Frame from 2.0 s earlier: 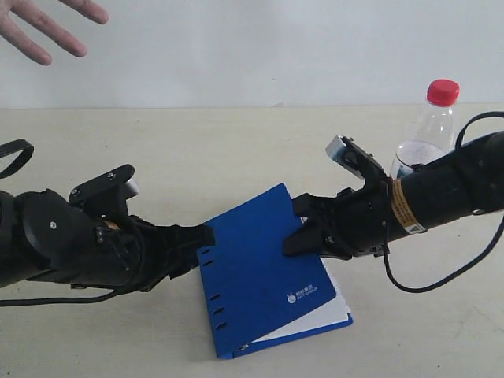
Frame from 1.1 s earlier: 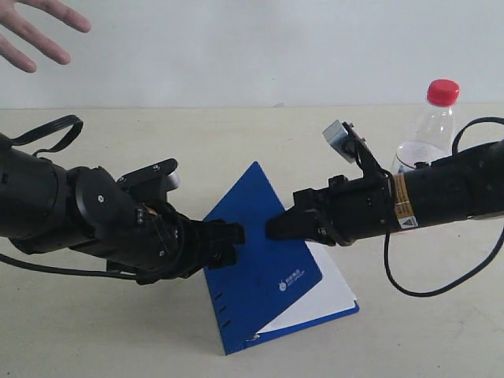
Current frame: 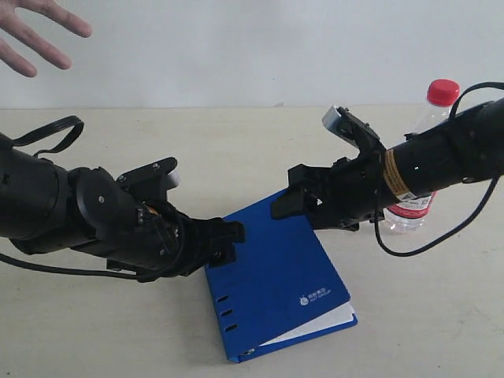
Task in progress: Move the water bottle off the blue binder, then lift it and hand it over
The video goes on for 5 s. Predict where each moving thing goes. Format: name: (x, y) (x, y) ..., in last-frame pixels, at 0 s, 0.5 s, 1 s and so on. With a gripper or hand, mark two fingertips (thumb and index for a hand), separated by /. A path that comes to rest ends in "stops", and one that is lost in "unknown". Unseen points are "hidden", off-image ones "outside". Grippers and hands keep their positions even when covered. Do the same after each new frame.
blue ring binder: (274, 282) (261, 287) (289, 270) (289, 270) (289, 270) (289, 270) (281, 272) (261, 278) (232, 288) stops
human hand: (65, 0)/(89, 31) (65, 0)/(89, 32) (63, 0)/(87, 29) (46, 0)/(82, 0) (46, 0)/(83, 4) (50, 0)/(88, 4) (46, 0)/(84, 7) (44, 0)/(81, 9) (42, 0)/(79, 10) (40, 0)/(76, 11) (38, 0)/(74, 14)
robot's left gripper: (187, 264)/(234, 253) (189, 249)/(235, 238) (192, 246)/(236, 235) (192, 246)/(236, 235) (192, 246)/(235, 235) (191, 255)/(235, 243) (191, 256)/(235, 244) (191, 256)/(235, 245) (192, 263)/(236, 254) (188, 257)/(232, 247) (153, 277)/(197, 264)
robot's right gripper: (269, 213)/(298, 223) (274, 215)/(275, 215) (265, 117)/(265, 117) (368, 100)/(368, 100) (372, 282)/(385, 277) (323, 247)/(354, 243) (315, 261)/(345, 257) (279, 285)/(304, 283) (255, 290)/(273, 286) (286, 291)/(312, 290) (284, 295)/(311, 295)

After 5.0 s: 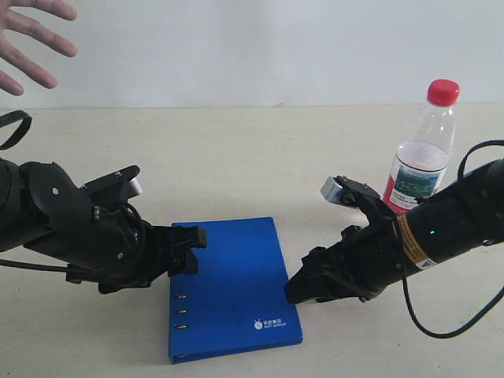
blue ring binder: (232, 288) (221, 288) (246, 292) (255, 292) (261, 293) (269, 296) (268, 293) (266, 286) (264, 279) (268, 281) (252, 248)
human hand: (38, 0)/(74, 14) (35, 0)/(72, 17) (35, 0)/(71, 16) (35, 0)/(72, 16) (35, 0)/(71, 17) (33, 0)/(69, 18) (30, 0)/(66, 19) (29, 0)/(65, 16) (28, 0)/(63, 13) stops
robot's left gripper: (153, 277)/(197, 264) (160, 271)/(203, 260) (205, 266)/(248, 259) (217, 267)/(259, 261) (232, 270)/(268, 264) (246, 268)/(278, 269) (243, 257)/(274, 262) (242, 208)/(273, 221) (228, 218)/(259, 236) (235, 246)/(257, 254) (231, 195)/(243, 200)
robot's right gripper: (284, 295)/(311, 295) (259, 310)/(281, 315) (250, 312)/(266, 314) (263, 318)/(265, 318) (263, 330)/(265, 329) (268, 343)/(269, 342) (269, 342)/(270, 342) (268, 335)/(269, 335) (270, 343)/(270, 342) (272, 351)/(272, 350) (264, 333)/(269, 331)

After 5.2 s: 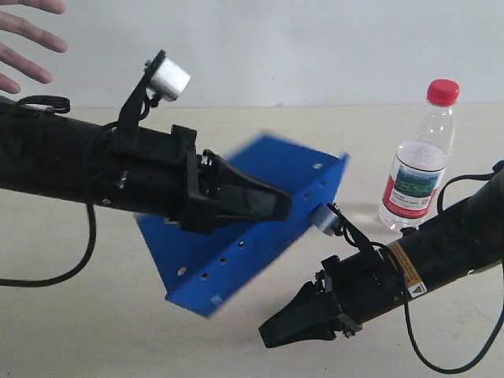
blue ring binder: (240, 224) (272, 312) (259, 322) (239, 336) (222, 343) (211, 342) (198, 344) (164, 348) (119, 355) (102, 363) (93, 363)
human hand: (28, 0)/(63, 8) (27, 0)/(62, 13) (26, 0)/(61, 17) (24, 0)/(60, 20) (22, 0)/(57, 21) (17, 0)/(51, 22) (13, 0)/(46, 23) (10, 0)/(43, 25) (7, 0)/(40, 28) (5, 0)/(37, 31) (2, 0)/(33, 33)
robot's left gripper: (280, 199)/(285, 203) (298, 291)/(299, 294) (277, 273)/(297, 302) (256, 286)/(287, 296) (196, 288)/(235, 300) (179, 224)/(220, 218) (183, 217)/(223, 212) (121, 243)/(168, 240) (120, 271)/(168, 266) (59, 301)/(109, 310) (89, 329)/(101, 330)
robot's right gripper: (259, 339)/(272, 332) (255, 330)/(268, 325) (254, 329)/(267, 326) (231, 332)/(247, 331) (201, 351)/(220, 343) (190, 334)/(208, 329) (194, 362)/(208, 357) (177, 322)/(193, 321) outside/(159, 373) (120, 353)/(141, 343) (109, 330)/(131, 321)

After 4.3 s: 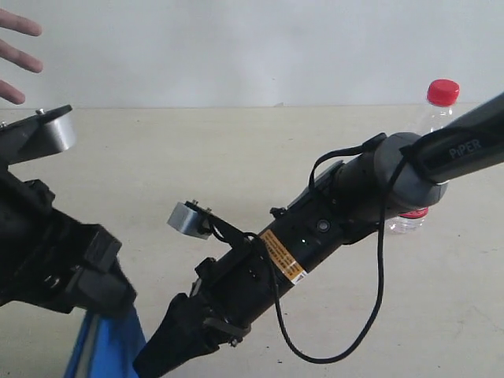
blue ring binder: (106, 362) (97, 363) (87, 364) (58, 286) (24, 188) (0, 115) (0, 83) (0, 79) (33, 67) (66, 56) (71, 58)
human hand: (6, 0)/(39, 30) (3, 0)/(34, 32) (1, 0)/(30, 34) (15, 11)/(43, 53) (34, 24)/(60, 75) (54, 31)/(79, 93) (25, 39)/(13, 54) outside outside (39, 11)/(51, 0) (36, 15)/(49, 0)
robot's left gripper: (77, 298)/(127, 302) (82, 307)/(108, 310) (94, 334)/(102, 335) (66, 210)/(74, 210) outside outside outside outside outside outside outside
robot's right gripper: outside/(156, 367) (105, 326)/(128, 317) (107, 331)/(127, 324) (119, 204)/(119, 204) outside outside outside outside outside outside outside

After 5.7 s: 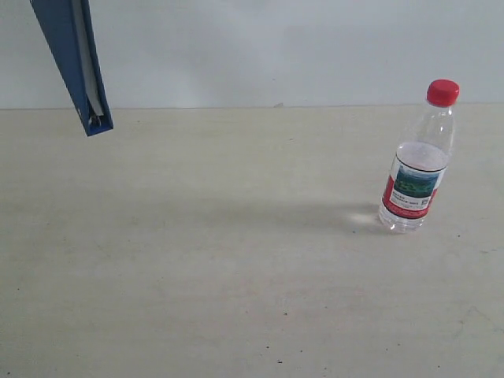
blue ring binder: (69, 43) (83, 39) (96, 35) (103, 34) (104, 37) (110, 40) (108, 39) (104, 54) (101, 69) (101, 63) (103, 44)

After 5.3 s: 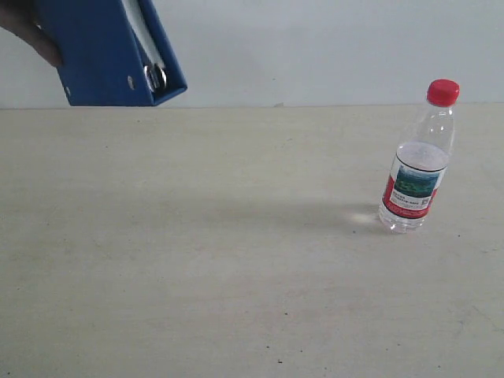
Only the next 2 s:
blue ring binder: (104, 33) (110, 51) (120, 69) (147, 84) (156, 88)
human hand: (58, 62)/(71, 20) (59, 76)/(72, 30) (65, 87)/(77, 38) (87, 85)/(96, 37) (87, 79)/(98, 31)

